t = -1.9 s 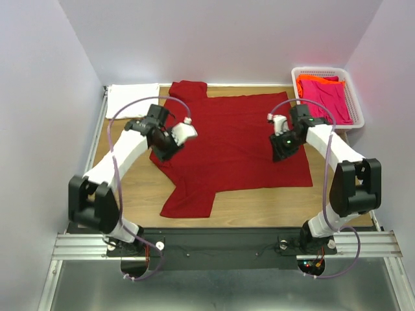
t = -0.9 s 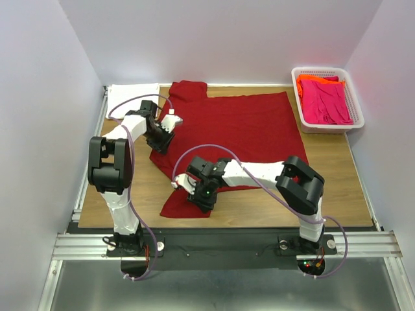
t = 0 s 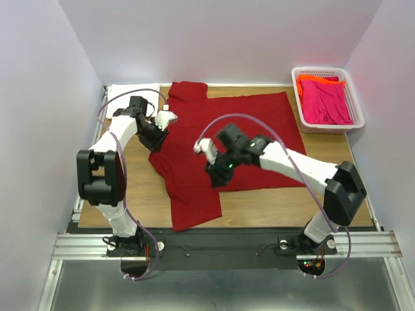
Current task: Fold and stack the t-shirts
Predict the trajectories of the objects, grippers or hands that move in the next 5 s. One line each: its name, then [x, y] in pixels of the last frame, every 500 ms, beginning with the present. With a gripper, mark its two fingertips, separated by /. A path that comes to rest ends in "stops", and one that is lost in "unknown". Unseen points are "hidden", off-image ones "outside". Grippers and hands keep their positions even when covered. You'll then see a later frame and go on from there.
dark red t-shirt: [225, 148] [225, 148] [225, 148] [224, 158] [223, 164] stops
robot's left gripper: [156, 147]/[161, 151] [164, 179]/[167, 185] [159, 149]/[163, 155] [155, 163]/[159, 168] [150, 167]/[153, 172] [163, 107]/[171, 113] [168, 102]/[176, 106] [172, 106]/[180, 110] [166, 124]/[173, 128] [153, 114]/[160, 118] [167, 104]/[175, 108]
robot's right gripper: [212, 186]/[214, 179] [249, 170]/[253, 166] [273, 163]/[277, 160] [276, 169]/[281, 166] [281, 183]/[286, 179] [282, 112]/[289, 110] [282, 107]/[289, 105] [283, 111]/[292, 110] stops

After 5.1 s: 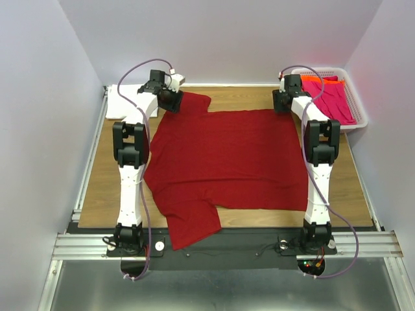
dark red t-shirt: [222, 165] [222, 165] [222, 165] [222, 164] [222, 164] [222, 164] [222, 169] [222, 174] stops
robot's left gripper: [170, 107]/[179, 111] [171, 105]/[180, 108] [171, 107]/[177, 109] [174, 108]/[174, 108] [172, 101]/[172, 101] [170, 105]/[170, 105] [165, 117]/[165, 117] [164, 140]/[164, 140] [156, 118]/[166, 124] [163, 122]/[172, 126] [162, 124]/[170, 127]
robot's right gripper: [280, 110]/[290, 109] [281, 111]/[281, 111] [279, 110]/[279, 110] [278, 111]/[278, 111] [278, 112]/[278, 112] [283, 104]/[283, 104] [284, 116]/[284, 116] [288, 131]/[288, 131] [284, 130]/[293, 127] [282, 128]/[291, 125] [282, 134]/[290, 131]

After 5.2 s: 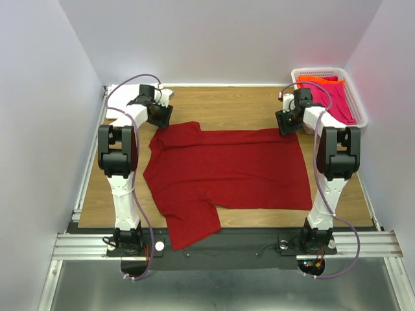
robot's left gripper: [160, 123]/[169, 126] [159, 122]/[165, 124] [160, 123]/[163, 123] [162, 123]/[162, 123] [156, 122]/[163, 124] [158, 123]/[162, 124] [160, 125]/[161, 126] [159, 123]/[159, 123] [159, 131]/[159, 131] [158, 157]/[158, 157] [159, 151]/[164, 158]
robot's right gripper: [280, 134]/[288, 131] [233, 102]/[239, 101] [197, 122]/[203, 121] [193, 121]/[199, 121] [193, 125]/[193, 125] [193, 125]/[193, 125] [193, 125]/[193, 125] [194, 125]/[194, 125] [198, 131]/[198, 131] [201, 159]/[201, 159] [239, 129]/[245, 127]

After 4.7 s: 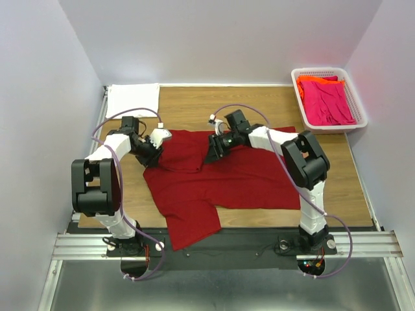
dark red t-shirt: [222, 176] [222, 176] [222, 176] [222, 176] [222, 176] [222, 176] [221, 172] [215, 157] stops
robot's left gripper: [154, 161]/[158, 166] [173, 141]/[178, 148] [175, 145]/[181, 150] [174, 144]/[179, 150] [172, 144]/[178, 150] [163, 127]/[170, 131] [158, 135]/[163, 137] [154, 117]/[160, 119] [148, 108]/[156, 114] [153, 181]/[157, 190] [150, 179]/[154, 188]
robot's right gripper: [204, 162]/[208, 161] [270, 120]/[276, 118] [278, 132]/[283, 130] [284, 134]/[287, 133] [293, 146]/[296, 144] [281, 131]/[285, 129] [279, 135]/[282, 134] [271, 117]/[276, 115] [272, 120]/[286, 113] [290, 182]/[295, 176] [293, 189]/[297, 183]

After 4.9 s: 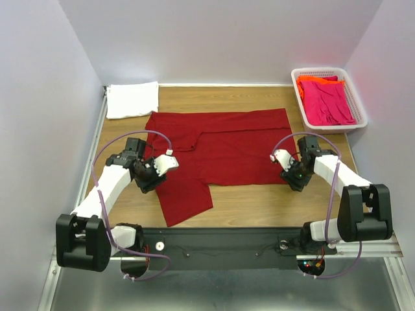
dark red t-shirt: [216, 155] [216, 155] [216, 155] [216, 154] [215, 154] [216, 150] [214, 143] stops
robot's left gripper: [150, 179]/[154, 189] [149, 179]/[154, 188] [157, 184]/[160, 194] [158, 191]/[158, 191] [153, 188]/[153, 188] [142, 167]/[142, 167] [149, 145]/[149, 145] [144, 141]/[150, 148] [139, 157]/[146, 162] [143, 158]/[148, 161] [147, 161]/[147, 161]
robot's right gripper: [292, 189]/[296, 182] [293, 183]/[297, 178] [295, 179]/[295, 179] [295, 179]/[295, 179] [297, 178]/[297, 178] [297, 165]/[297, 165] [290, 141]/[290, 141] [285, 146]/[291, 139] [292, 152]/[299, 149] [287, 156]/[292, 155] [289, 153]/[291, 153]

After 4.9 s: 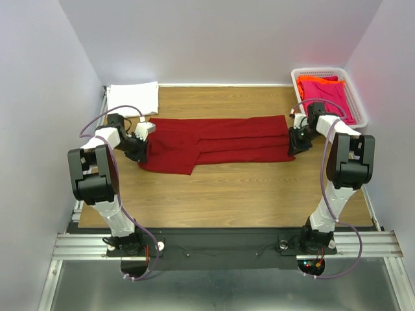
robot's left gripper: [147, 161]/[147, 161] [146, 160]/[146, 160] [142, 171]/[142, 171] [137, 168]/[143, 173] [154, 183]/[158, 190] [160, 181]/[160, 181] [168, 147]/[168, 147] [169, 126]/[170, 126] [164, 126]/[169, 129] [175, 140]/[181, 147] [182, 139]/[182, 139]
robot's right gripper: [288, 154]/[291, 154] [291, 152]/[291, 152] [294, 160]/[294, 160] [293, 158]/[301, 156] [266, 155]/[270, 153] [260, 153]/[263, 152] [261, 151]/[265, 150] [267, 150]/[272, 148] [272, 154]/[277, 152] [275, 157]/[282, 152] [279, 151]/[283, 148]

